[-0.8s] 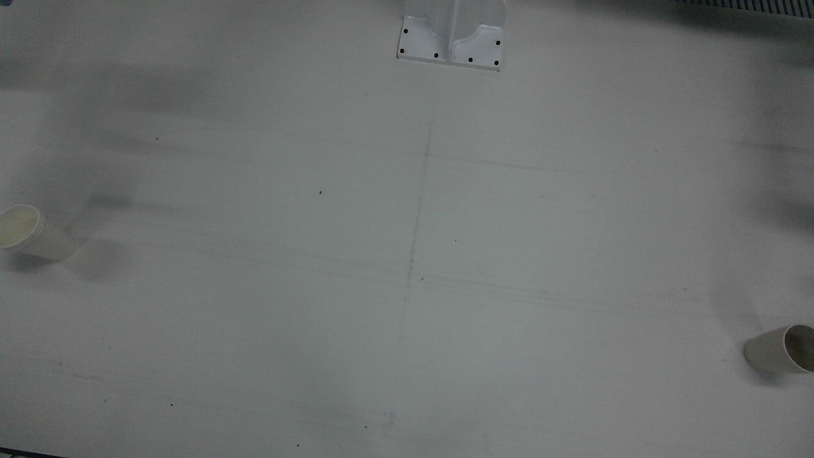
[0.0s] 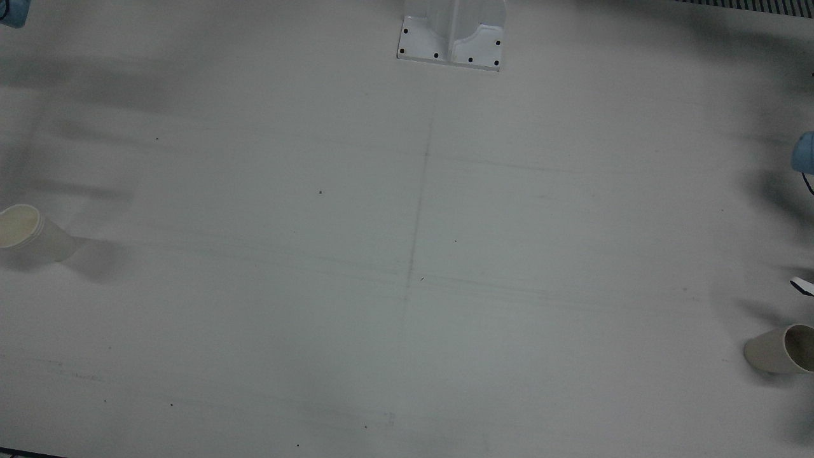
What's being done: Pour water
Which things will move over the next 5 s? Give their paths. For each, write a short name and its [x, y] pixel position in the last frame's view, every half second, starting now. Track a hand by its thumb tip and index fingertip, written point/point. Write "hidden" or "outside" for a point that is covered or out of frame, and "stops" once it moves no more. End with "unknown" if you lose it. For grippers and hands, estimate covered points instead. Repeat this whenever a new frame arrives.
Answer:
right robot hand: [792, 281]/[813, 385] [784, 286]/[813, 389] [776, 291]/[813, 393] [775, 291]/[813, 393] [759, 289]/[783, 392] [746, 291]/[761, 387] [740, 300]/[757, 377] [734, 309]/[752, 366] [733, 317]/[751, 361] [735, 324]/[753, 361] [744, 324]/[762, 361]

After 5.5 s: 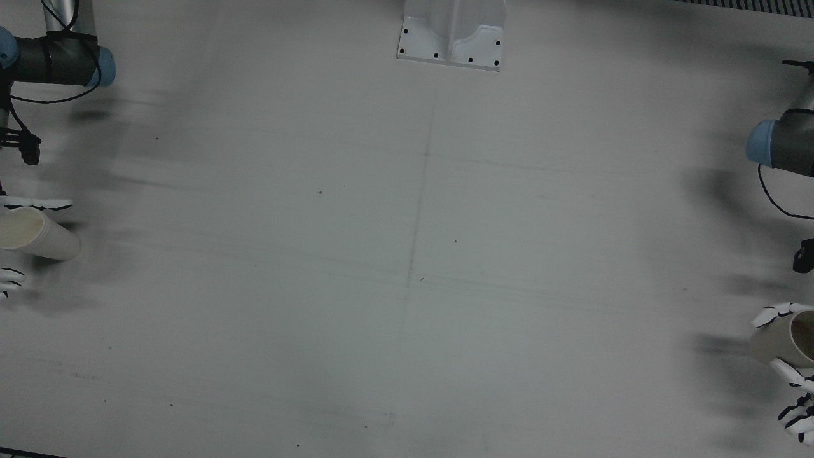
white paper cup: [37, 234] [41, 230] [46, 213] [105, 202] [199, 198] [222, 181] [153, 148] [84, 114] hidden hidden hidden
beige paper cup: [791, 338] [796, 335] [707, 317] [582, 288] [450, 254] [390, 246] [420, 269] [451, 292] [534, 327] [660, 369] [757, 370]
left robot hand: [71, 204]/[25, 274] [85, 223]/[40, 253] [98, 218]/[44, 232] [151, 203]/[103, 216] [231, 185]/[201, 204] [252, 166]/[227, 188] [197, 144]/[162, 166] [142, 123]/[97, 144] outside outside outside
right robot hand: [754, 324]/[772, 361] [761, 320]/[777, 357] [668, 304]/[677, 338] [559, 274]/[551, 307] [457, 236]/[424, 272] [409, 224]/[365, 263] [431, 244]/[395, 287] [453, 263]/[425, 311] [522, 300]/[504, 345] [626, 349]/[624, 387] [719, 354]/[725, 388]

